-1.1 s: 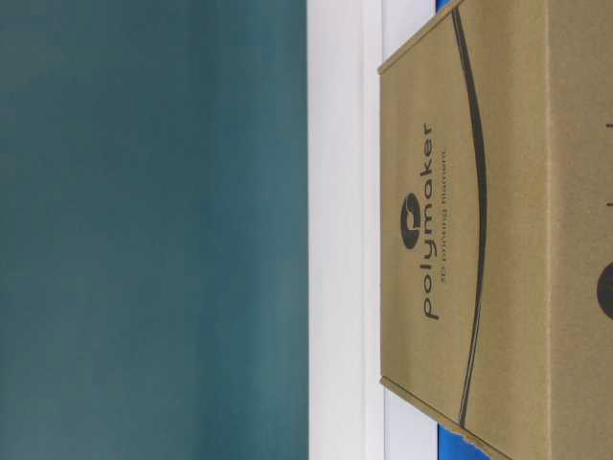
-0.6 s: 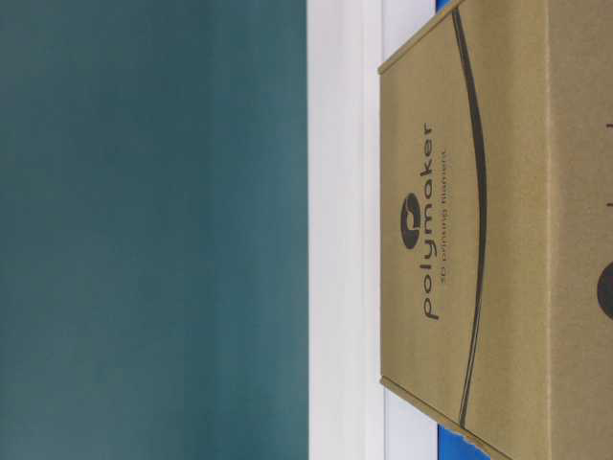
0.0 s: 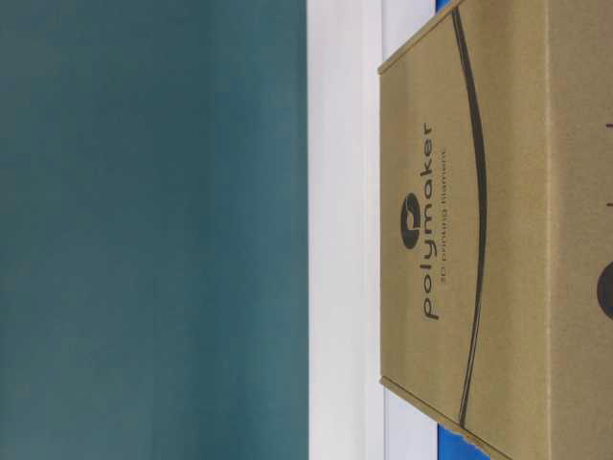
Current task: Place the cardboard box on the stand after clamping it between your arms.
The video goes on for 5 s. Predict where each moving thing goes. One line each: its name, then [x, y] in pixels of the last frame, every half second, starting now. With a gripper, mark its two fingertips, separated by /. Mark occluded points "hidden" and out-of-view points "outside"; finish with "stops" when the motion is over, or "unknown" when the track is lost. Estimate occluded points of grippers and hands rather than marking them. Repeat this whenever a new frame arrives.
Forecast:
brown Polymaker cardboard box: [519, 228] [519, 228] [519, 228] [519, 226] [435, 218] [289, 205] [244, 201] [262, 206] [272, 212] [267, 208] [273, 212]
left gripper: outside outside [482, 425]/[493, 437] [476, 419]/[488, 431] [400, 415]/[412, 427] [277, 416]/[285, 429] [233, 405]/[240, 417] [248, 387]/[256, 397] [264, 373]/[271, 381] [255, 350]/[262, 357] [257, 349]/[263, 356]
right gripper: outside outside [481, 10]/[492, 1] [481, 27]/[492, 17] [408, 37]/[418, 25] [281, 31]/[290, 20] [240, 39]/[247, 28] [262, 56]/[270, 46] [286, 72]/[293, 62] [278, 87]/[285, 79] [285, 93]/[292, 83]

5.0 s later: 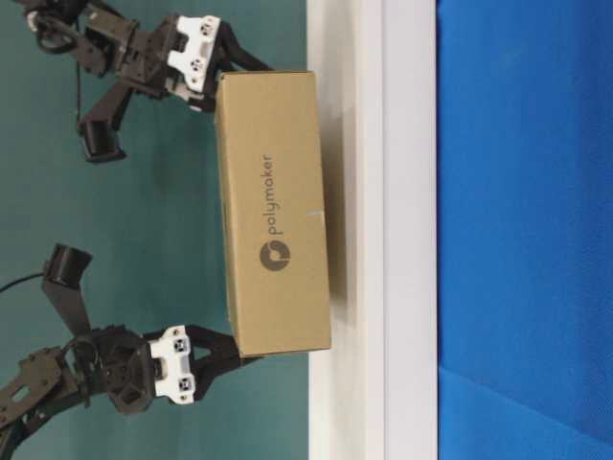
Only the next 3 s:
brown Polymaker cardboard box: [274, 213] [287, 216] [300, 220] [306, 223] stops
left gripper: [257, 349]/[263, 356] [265, 351]/[272, 358] [274, 354]/[280, 361] [252, 382]/[260, 387] [198, 431]/[219, 439] outside outside
right gripper: [285, 93]/[292, 83] [300, 93]/[306, 84] [314, 94]/[320, 84] [284, 61]/[292, 54] [244, 11]/[253, 5] outside outside

